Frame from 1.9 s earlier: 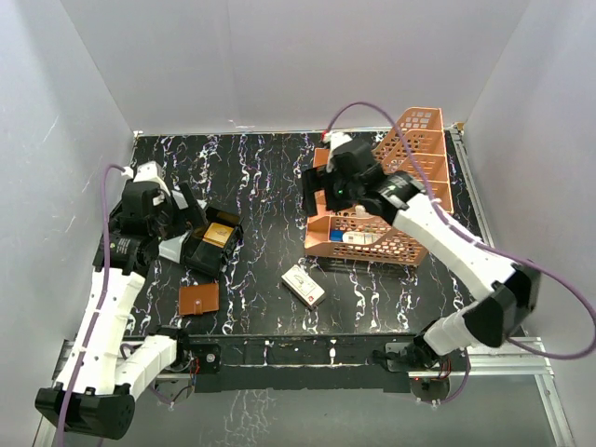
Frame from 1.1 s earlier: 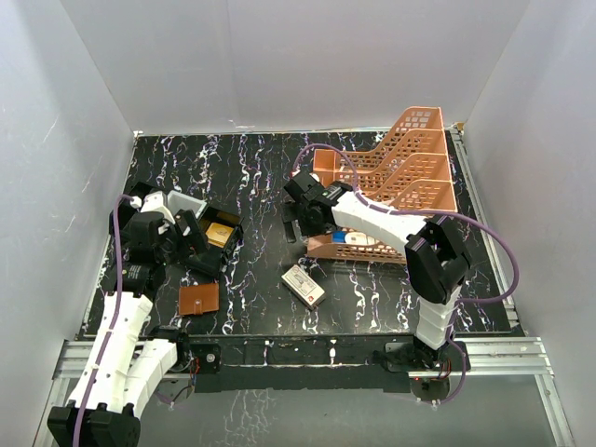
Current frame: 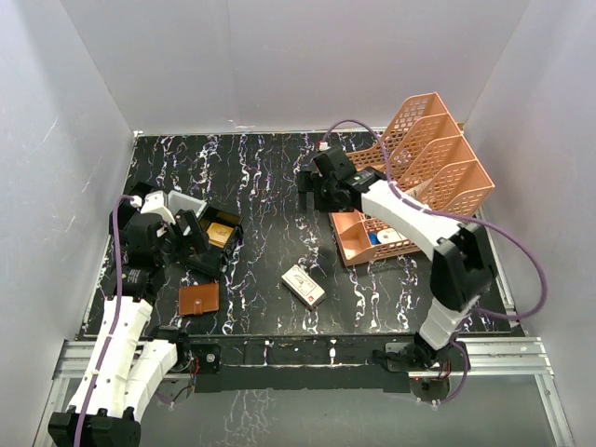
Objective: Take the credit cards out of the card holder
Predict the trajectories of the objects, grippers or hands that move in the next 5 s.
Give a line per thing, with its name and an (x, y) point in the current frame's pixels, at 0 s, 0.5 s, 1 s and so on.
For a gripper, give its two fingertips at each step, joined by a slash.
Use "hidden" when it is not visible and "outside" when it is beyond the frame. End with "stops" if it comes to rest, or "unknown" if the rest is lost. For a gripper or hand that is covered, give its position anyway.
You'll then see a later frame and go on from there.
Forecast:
orange mesh file organizer: (410, 188) (415, 186) (433, 172) (438, 165) (442, 161) stops
small white box: (303, 286) (303, 286) (303, 286) (303, 286) (303, 286) (303, 286) (303, 286) (306, 285) (330, 280) (381, 264) (401, 258)
robot's right gripper: (300, 210)/(330, 210) (328, 207)/(357, 206) (346, 198)/(374, 197) (354, 184)/(382, 184) (359, 175)/(387, 177) (336, 169)/(364, 170) (295, 273)/(317, 258) (265, 283)/(290, 269) (265, 293)/(293, 284) (332, 264)/(363, 266) (350, 251)/(380, 257)

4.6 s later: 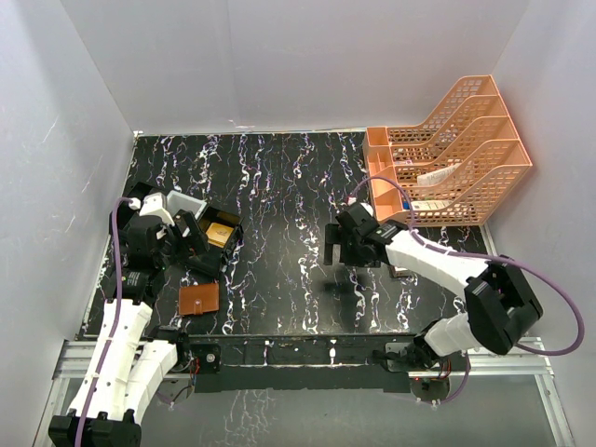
small white box: (396, 259) (403, 258) (409, 256) (415, 255) stops
black and grey three-compartment tray: (177, 228) (177, 228) (177, 228) (177, 228) (177, 228) (181, 228) (192, 226) (210, 224) (219, 223) stops
robot's left gripper: (175, 245)/(205, 236) (178, 247)/(209, 238) (183, 249)/(213, 241) (177, 234)/(209, 230) (181, 239)/(210, 236) (192, 237)/(204, 236) (208, 233)/(213, 233) (229, 231)/(230, 231) (259, 238)/(260, 238) (245, 224)/(263, 221) (231, 219)/(252, 216)
robot's right gripper: (327, 262)/(358, 264) (362, 252)/(392, 259) (343, 238)/(370, 247) (339, 238)/(366, 244) (340, 239)/(367, 246) (339, 250)/(366, 258) (340, 251)/(367, 259) (342, 249)/(369, 257) (345, 250)/(373, 257) (339, 245)/(366, 251) (338, 238)/(363, 244)

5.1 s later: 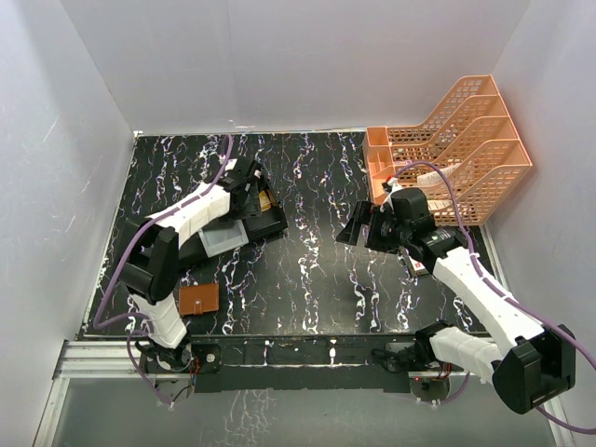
black and grey three-compartment tray: (220, 223) (222, 221) (252, 216) (280, 212) (289, 212) stops
brown leather card holder: (198, 299) (198, 299) (198, 299) (198, 299) (198, 299) (198, 299) (198, 299) (205, 295) (222, 282) (232, 274) (232, 274)
robot's left gripper: (232, 219)/(250, 216) (241, 216)/(246, 215) (268, 213)/(273, 212) (302, 212)/(307, 211) (299, 212)/(323, 207) (204, 234)/(235, 220) (177, 287)/(203, 264) (180, 313)/(199, 286) (214, 293)/(227, 273) (214, 277)/(234, 259) (206, 260)/(233, 251)
robot's right gripper: (339, 238)/(364, 243) (340, 243)/(366, 249) (342, 243)/(369, 249) (348, 243)/(376, 250) (349, 241)/(376, 248) (320, 240)/(338, 243) (271, 284)/(291, 284) (274, 296)/(297, 296) (281, 297)/(305, 297) (286, 296)/(312, 297) (290, 290)/(316, 291)

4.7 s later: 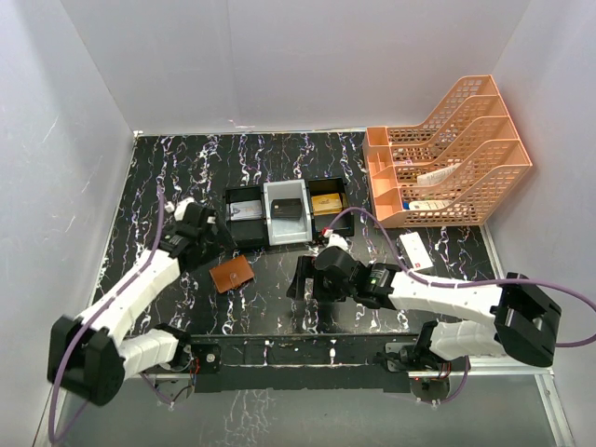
brown leather card holder: (232, 274) (232, 274) (232, 274) (248, 285) (267, 297) (275, 302) stops
robot's left gripper: (204, 260)/(230, 246) (211, 261)/(238, 254) (220, 262)/(246, 257) (234, 268)/(252, 263) (259, 293)/(274, 287) (257, 308)/(269, 304) (261, 310)/(269, 307) (259, 310)/(268, 307) (261, 309)/(269, 306) stops
robot's right gripper: (289, 294)/(315, 294) (291, 287)/(317, 289) (294, 289)/(320, 291) (295, 291)/(321, 294) (292, 298)/(313, 303) (281, 308)/(293, 311) (283, 295)/(304, 296) (272, 290)/(284, 290) (276, 296)/(283, 296) (280, 295)/(282, 295) (284, 294)/(285, 294)

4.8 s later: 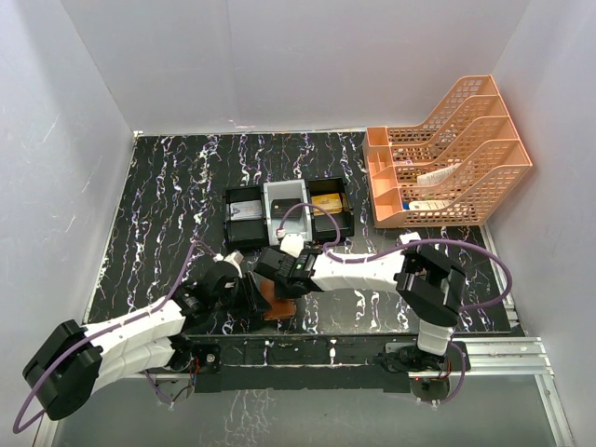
brown leather card holder: (277, 299) (280, 298) (281, 298) (281, 298) (281, 298) (282, 297) (280, 299) (277, 303) (278, 304) (287, 303) (292, 303)
robot's left gripper: (265, 310)/(270, 308) (268, 310)/(273, 308) (268, 310)/(272, 308) (265, 310)/(271, 308) (261, 310)/(269, 307) (252, 309)/(270, 303) (235, 282)/(260, 271) (233, 284)/(258, 273) (253, 289)/(269, 283) (267, 294)/(281, 286) (281, 297)/(295, 291)
robot's right gripper: (282, 294)/(284, 294) (287, 293)/(288, 293) (291, 292)/(292, 292) (298, 290)/(300, 290) (300, 292)/(302, 292) (302, 293)/(302, 293) (297, 274)/(297, 274) (272, 286)/(272, 286) (311, 290)/(311, 290) (323, 299)/(323, 299) (329, 302)/(329, 302)

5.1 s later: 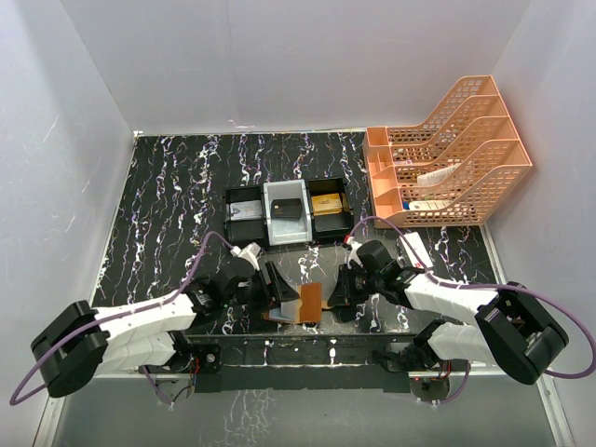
robot's left gripper: (285, 302)/(298, 295) (316, 299)/(321, 298) (310, 311)/(312, 310) (305, 306)/(307, 306) (280, 300)/(285, 299) (276, 304)/(277, 304) (275, 306)/(275, 306) (274, 307)/(275, 306) (272, 308)/(273, 308) stops
robot's right gripper: (329, 303)/(329, 303) (328, 302)/(329, 302) (317, 273)/(322, 273) (303, 293)/(306, 293) (305, 292)/(311, 291) (292, 299)/(301, 297) (285, 299)/(300, 296) (279, 301)/(296, 296) (277, 301)/(293, 295) (279, 300)/(291, 296) (286, 298)/(291, 297)

